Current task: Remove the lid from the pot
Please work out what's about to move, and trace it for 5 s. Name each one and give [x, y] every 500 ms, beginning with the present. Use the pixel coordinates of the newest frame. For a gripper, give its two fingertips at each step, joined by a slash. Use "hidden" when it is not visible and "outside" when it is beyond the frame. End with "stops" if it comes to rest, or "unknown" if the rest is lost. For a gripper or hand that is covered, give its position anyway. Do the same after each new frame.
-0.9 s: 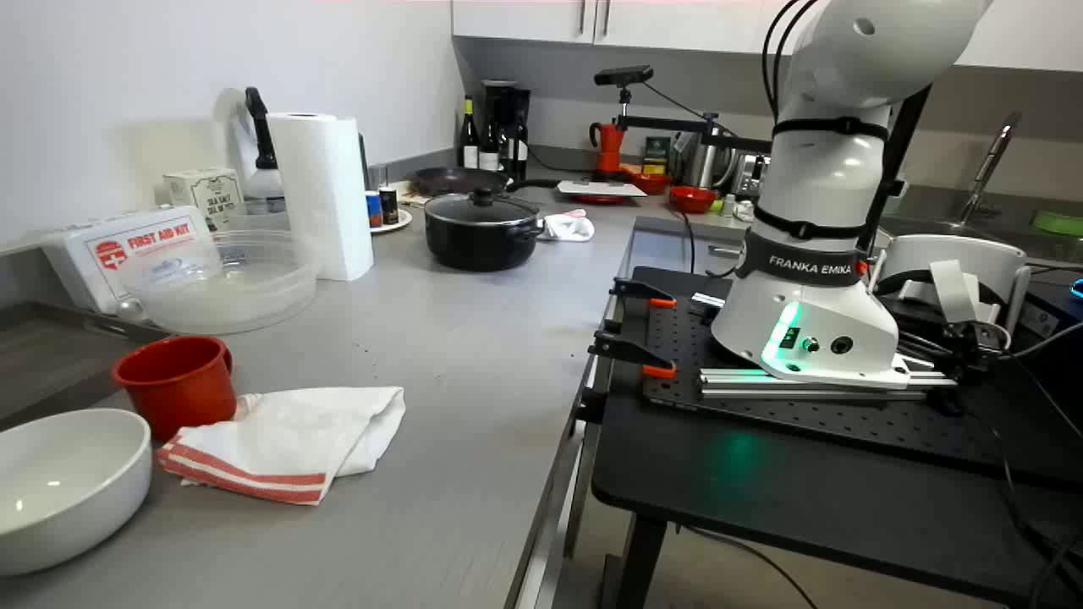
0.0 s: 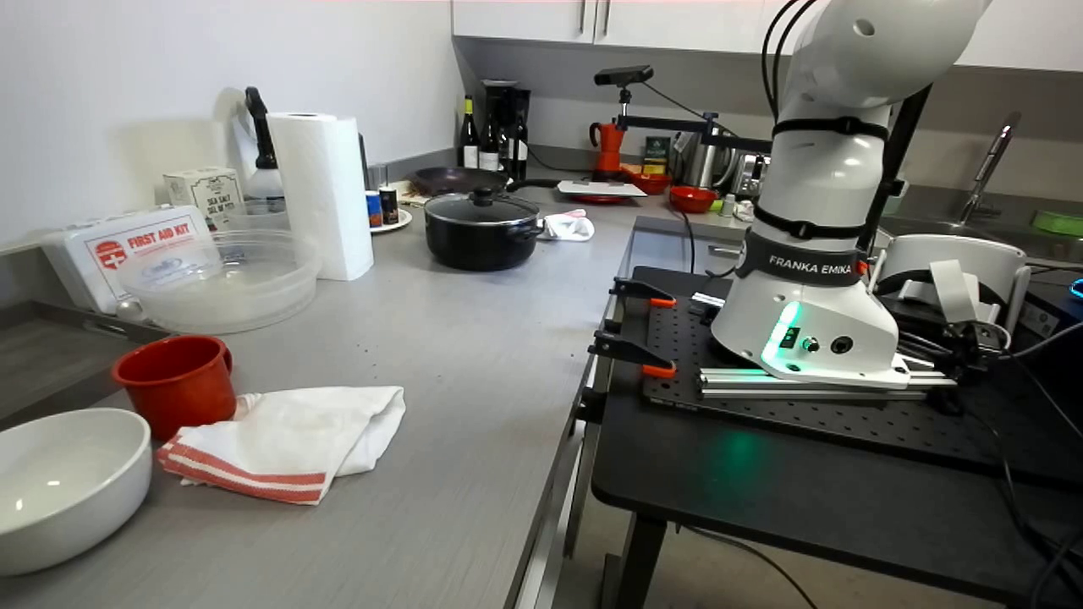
glass pot lid with black knob: [482, 208] [482, 208] [482, 208] [482, 208] [482, 208] [482, 208] [482, 208] [482, 208] [477, 208] [469, 205] [458, 199]
gripper: outside [487, 46]/[443, 42] [484, 90]/[442, 92] [486, 121]/[446, 126] [486, 148]/[446, 153] [488, 167]/[449, 172] [494, 182]/[455, 188] [498, 192]/[460, 198] [491, 191]/[468, 194] [487, 189]/[466, 191] [473, 183]/[452, 185]

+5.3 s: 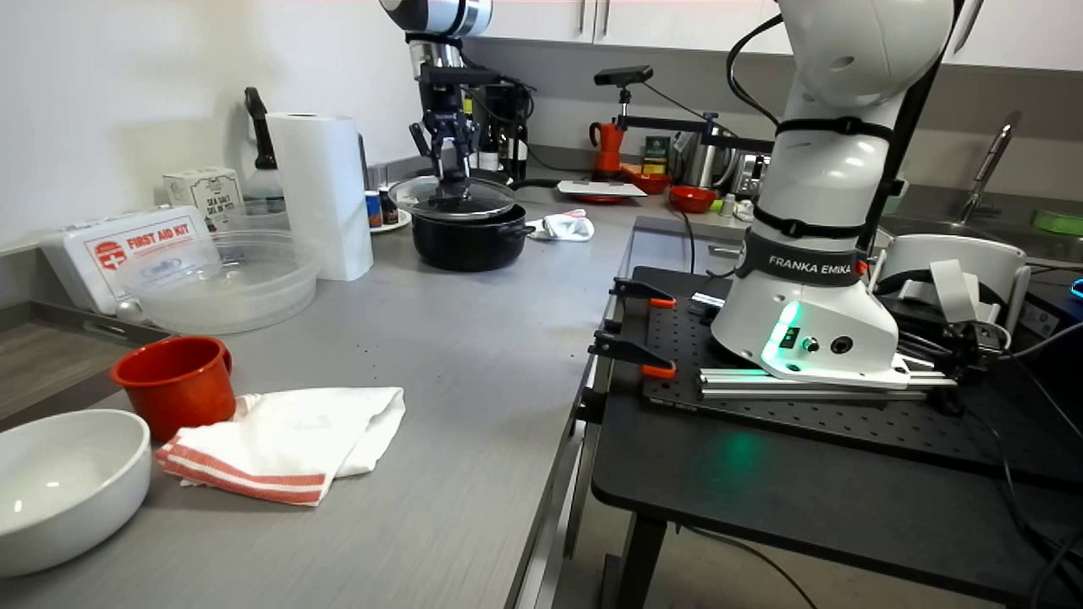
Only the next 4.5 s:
glass pot lid with black knob: [452, 196] [455, 206] [452, 228] [464, 250] [477, 266] [475, 272] [471, 277] [467, 287] [466, 299] [474, 298]
gripper: [465, 177]/[444, 180] [464, 182]/[445, 189] [456, 198]/[442, 210] [464, 228]/[454, 242] [472, 238]/[465, 254] [467, 242]/[463, 260] [467, 248]/[464, 266] [460, 258]/[458, 275] [467, 274]/[463, 287] [472, 272]/[468, 282]

